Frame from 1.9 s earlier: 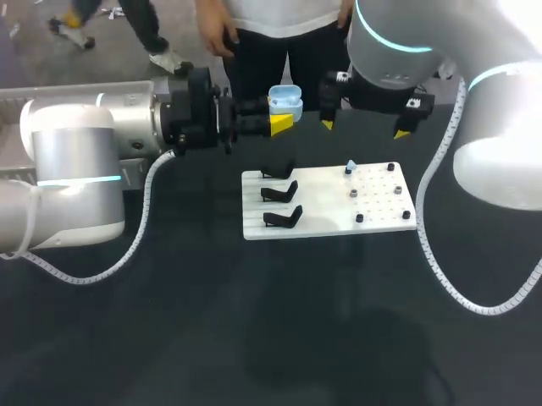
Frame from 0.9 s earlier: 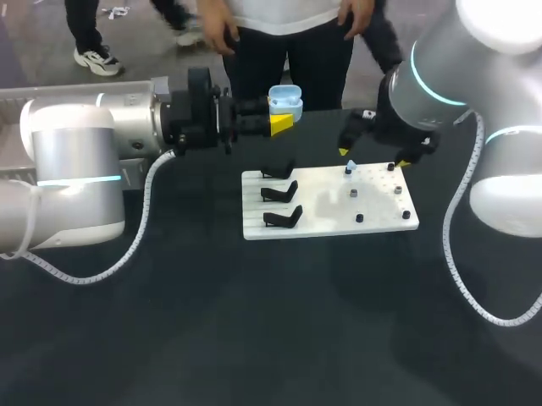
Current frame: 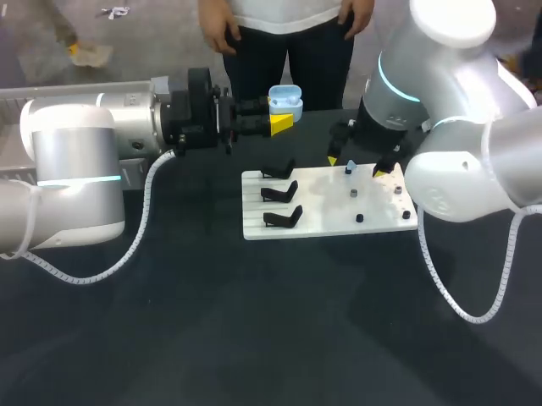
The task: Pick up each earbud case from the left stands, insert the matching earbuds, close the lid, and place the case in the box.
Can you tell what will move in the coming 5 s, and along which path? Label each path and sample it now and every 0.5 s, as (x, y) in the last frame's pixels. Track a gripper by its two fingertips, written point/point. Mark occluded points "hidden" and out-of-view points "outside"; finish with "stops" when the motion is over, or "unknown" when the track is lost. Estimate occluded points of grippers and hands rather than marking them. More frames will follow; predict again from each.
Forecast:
light blue earbud: (351, 166) (351, 166) (351, 166) (351, 166) (351, 166) (351, 166) (350, 163) (354, 156) (355, 146) (337, 117) (307, 93)
robot's right gripper: (335, 163)/(374, 174) (341, 166)/(363, 173) (342, 167)/(363, 174) (342, 167)/(360, 174) (344, 169)/(359, 174) (346, 169)/(356, 173) (347, 169)/(355, 171) (347, 156)/(355, 158) (355, 157)/(364, 158) (331, 120)/(341, 118) (300, 95)/(309, 93)

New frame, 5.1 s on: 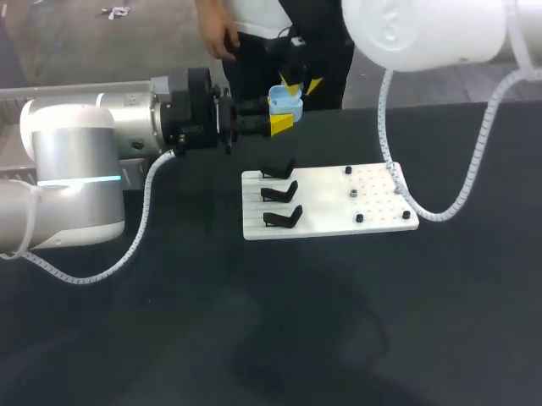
light blue earbud: (302, 89) (282, 91) (282, 93) (282, 94) (282, 96) (282, 96) (282, 99) stops
robot's right gripper: (295, 93)/(304, 91) (276, 93)/(285, 90) (273, 92)/(282, 89) (273, 92)/(283, 89) (276, 97)/(284, 93) (276, 95)/(285, 92) (276, 99)/(284, 95) stops

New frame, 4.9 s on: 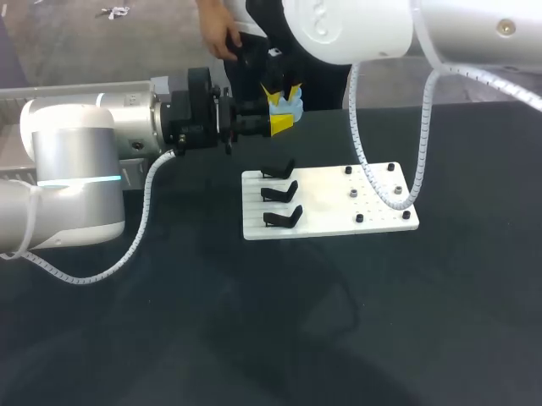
light blue earbud case: (285, 104) (285, 104) (285, 104) (285, 104) (285, 104) (285, 104) (285, 104) (286, 106) (243, 93) (172, 69) (129, 54)
robot's left gripper: (291, 109)/(292, 118) (291, 109)/(292, 118) (291, 109)/(292, 118) (291, 109)/(292, 118) (291, 109)/(292, 118) (291, 109)/(292, 118) (291, 109)/(292, 118) (291, 109)/(292, 118) (280, 95)/(282, 105) (191, 52)/(195, 62) (104, 74)/(110, 82)
robot's right gripper: (276, 101)/(285, 97) (277, 102)/(286, 99) (277, 102)/(285, 98) (275, 104)/(287, 99) (271, 101)/(287, 93) (277, 71)/(295, 65) (287, 83)/(304, 79) (283, 89)/(302, 86) (285, 70)/(319, 66) (282, 88)/(336, 87) (269, 110)/(323, 113)

